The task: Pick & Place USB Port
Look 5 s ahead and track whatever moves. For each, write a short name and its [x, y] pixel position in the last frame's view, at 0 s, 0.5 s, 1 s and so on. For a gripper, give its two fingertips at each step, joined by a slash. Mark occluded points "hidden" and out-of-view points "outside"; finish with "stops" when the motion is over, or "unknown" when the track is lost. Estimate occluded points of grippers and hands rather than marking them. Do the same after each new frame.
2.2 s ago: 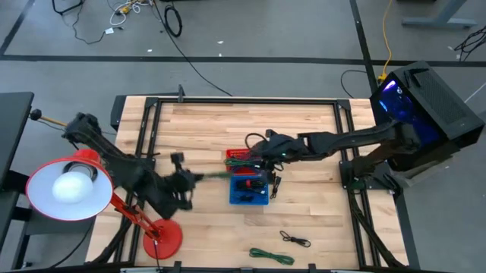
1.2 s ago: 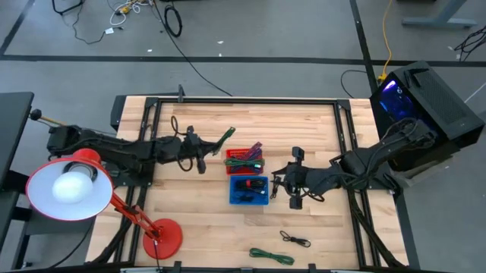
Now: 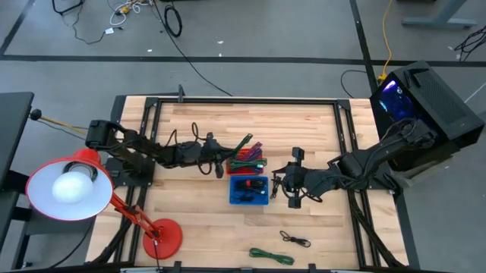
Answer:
green bundled cable: [239, 147] [240, 148] [243, 152] [244, 153] stops
robot's left gripper: [236, 152]/[236, 152] [236, 153]/[236, 153] [241, 155]/[241, 155] [238, 156]/[238, 157] [239, 158]/[240, 161] [240, 151]/[243, 158] [244, 159]/[245, 167] stops
robot's right gripper: [272, 179]/[273, 172] [271, 180]/[272, 173] [271, 180]/[271, 173] [271, 180]/[271, 173] [271, 180]/[271, 173] [270, 182]/[271, 176] [274, 198]/[275, 192] [275, 197]/[276, 191] [273, 198]/[274, 189] [273, 199]/[275, 190] [270, 198]/[271, 190]

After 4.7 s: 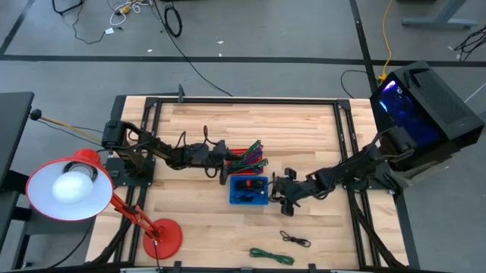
short black USB cable: [274, 189] [270, 190] [270, 189] [270, 188] [270, 189] [270, 189] [268, 189] [267, 186] [257, 186] [248, 187] [244, 189]
robot's right gripper: [273, 199]/[274, 190] [271, 195]/[272, 192] [272, 191]/[272, 190] [273, 197]/[273, 193] [271, 200]/[272, 191] [269, 201]/[269, 192] [269, 196]/[269, 195] [265, 192]/[265, 192] [269, 178]/[269, 178] [253, 186]/[253, 186] [235, 191]/[235, 191]

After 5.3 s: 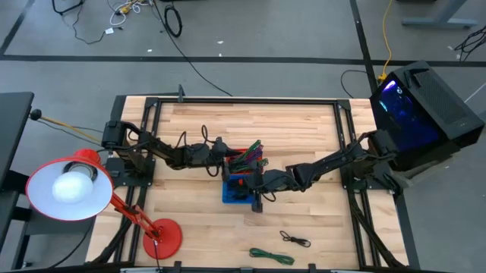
black bundled cable: [295, 240] [295, 240] [295, 240] [295, 240] [295, 240] [295, 240] [296, 239] [297, 238] [300, 220] [280, 207] [255, 195]
robot's right gripper: [236, 188]/[236, 188] [237, 191]/[237, 190] [236, 201]/[236, 196] [257, 231]/[256, 227] [281, 240]/[282, 237] [292, 239]/[294, 235] [294, 242]/[297, 236] [295, 241]/[297, 236] [296, 228]/[296, 228] [269, 193]/[269, 193] [247, 179]/[247, 179]

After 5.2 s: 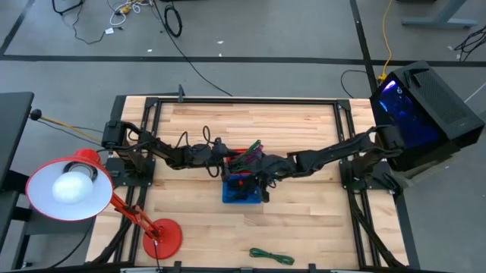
robot's left gripper: [241, 155]/[243, 162] [241, 154]/[243, 161] [237, 143]/[241, 150] [237, 142]/[241, 148] [237, 143]/[241, 149] [243, 174]/[243, 182] [244, 212]/[243, 222] [252, 233]/[250, 244] [258, 235]/[257, 246] [257, 242]/[255, 252] [259, 250]/[258, 259]
robot's right gripper: [244, 181]/[244, 181] [246, 185]/[246, 185] [246, 186]/[246, 186] [245, 190]/[245, 184] [240, 189]/[240, 182] [247, 176]/[248, 170] [258, 162]/[259, 156] [272, 136]/[274, 131] [280, 135]/[282, 131] stops

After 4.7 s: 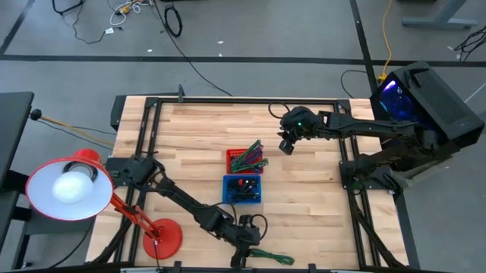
green bundled cable: [272, 256] [272, 256] [274, 256] [278, 245] [265, 203] [253, 166] [246, 155] stops
robot's left gripper: [257, 244]/[255, 253] [257, 247]/[256, 255] [257, 251]/[256, 255] [269, 250]/[269, 251] [251, 203]/[251, 203] [236, 165]/[236, 166] [234, 158]/[234, 159] [236, 161]/[236, 162] [236, 160]/[238, 163] [236, 153]/[240, 161] [219, 140]/[223, 148]
robot's right gripper: [278, 133]/[280, 129] [277, 135]/[279, 131] [277, 135]/[279, 131] [280, 133]/[282, 129] [291, 129]/[294, 125] [289, 128]/[292, 123] [286, 125]/[289, 121] [281, 124]/[284, 119] [281, 124]/[284, 120] [281, 125]/[283, 121] [271, 143]/[272, 139]

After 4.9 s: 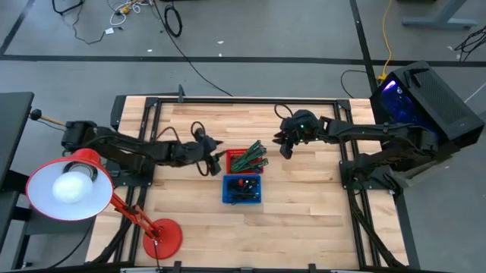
robot's left gripper: [224, 143]/[228, 151] [199, 143]/[204, 149] [198, 150]/[201, 158] [198, 150]/[201, 158] [196, 145]/[199, 152] [182, 132]/[183, 139] [181, 131]/[181, 138] [182, 132]/[183, 139] [185, 136]/[187, 143] [188, 142]/[190, 149] [189, 148]/[190, 156]
robot's right gripper: [273, 141]/[275, 137] [270, 157]/[271, 153] [280, 169]/[280, 164] [280, 169]/[280, 164] [289, 164]/[288, 160] [319, 150]/[316, 144] [375, 138]/[371, 131] [366, 140]/[362, 134] [320, 150]/[319, 144] [306, 154]/[306, 148] [305, 155]/[306, 149]

